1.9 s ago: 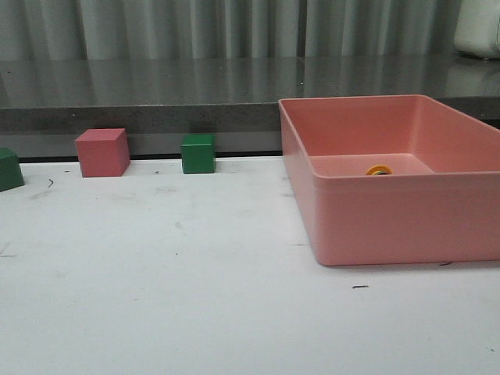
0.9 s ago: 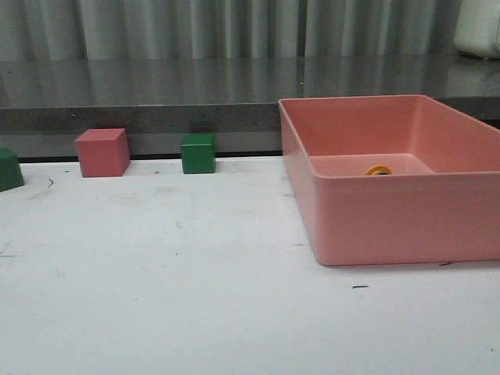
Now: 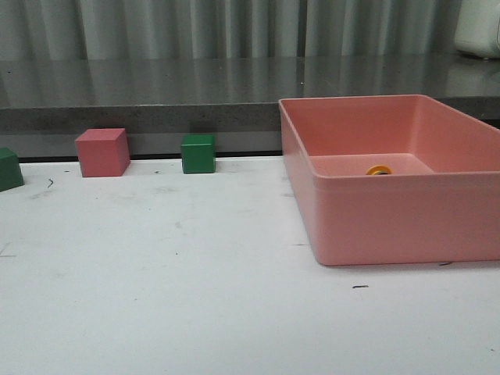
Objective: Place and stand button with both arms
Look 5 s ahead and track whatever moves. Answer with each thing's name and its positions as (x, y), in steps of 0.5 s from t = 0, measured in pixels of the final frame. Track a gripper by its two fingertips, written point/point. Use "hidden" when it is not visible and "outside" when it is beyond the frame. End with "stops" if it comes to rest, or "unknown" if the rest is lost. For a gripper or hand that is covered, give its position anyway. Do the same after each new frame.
yellow-capped push button: (384, 187) (384, 187) (384, 187) (384, 187) (384, 187) (384, 170) (385, 148) (386, 125) (318, 71) (149, 139) (136, 212)
robot's right gripper: outside outside outside (488, 52)/outside (373, 114)/(427, 116) (372, 178)/(423, 178) (378, 202)/(409, 202) (368, 148)/(395, 149) (300, 77)/(329, 81) (119, 150)/(157, 152) (109, 220)/(145, 220)

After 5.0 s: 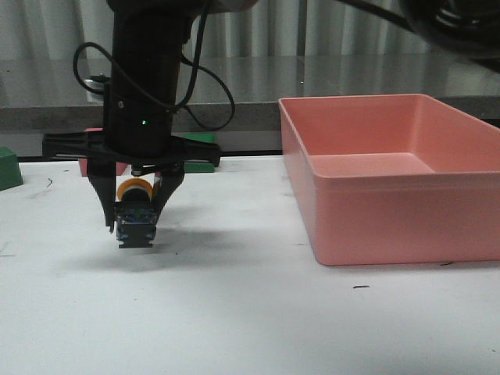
yellow-capped push button: (136, 213) (136, 232) (137, 240) stops
robot's left gripper: outside outside outside outside outside outside outside outside outside outside outside/(54, 106)
robot's right gripper: (110, 221)/(146, 221) (115, 244)/(153, 243) (88, 172)/(131, 176) (83, 33)/(97, 37) outside outside outside outside outside stops

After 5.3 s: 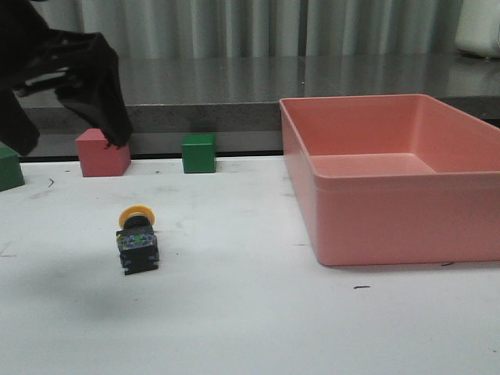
yellow-capped push button: (137, 240) (137, 240) (137, 240) (135, 241) (125, 172) (71, 147) (41, 146) (54, 179) (64, 218) (59, 229) (59, 230)
robot's left gripper: (42, 154)/(113, 148) (92, 213)/(161, 203) (102, 257)/(171, 251) (116, 258)/(152, 255) (117, 188)/(149, 189) (69, 162)/(101, 163) (37, 171)/(66, 175) (55, 199)/(82, 208) (66, 245)/(92, 255) (53, 261)/(83, 277) (25, 242)/(69, 264)

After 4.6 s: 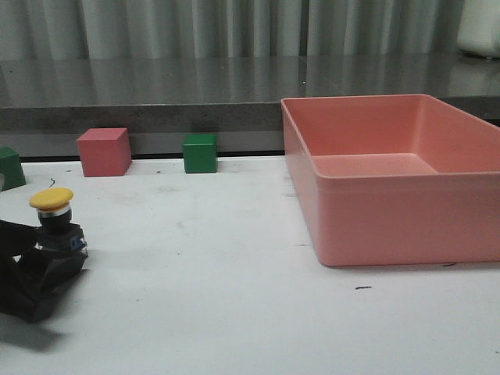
robot's left gripper: (48, 265)/(82, 284) (17, 219)/(63, 242) outside/(47, 130) outside outside stops

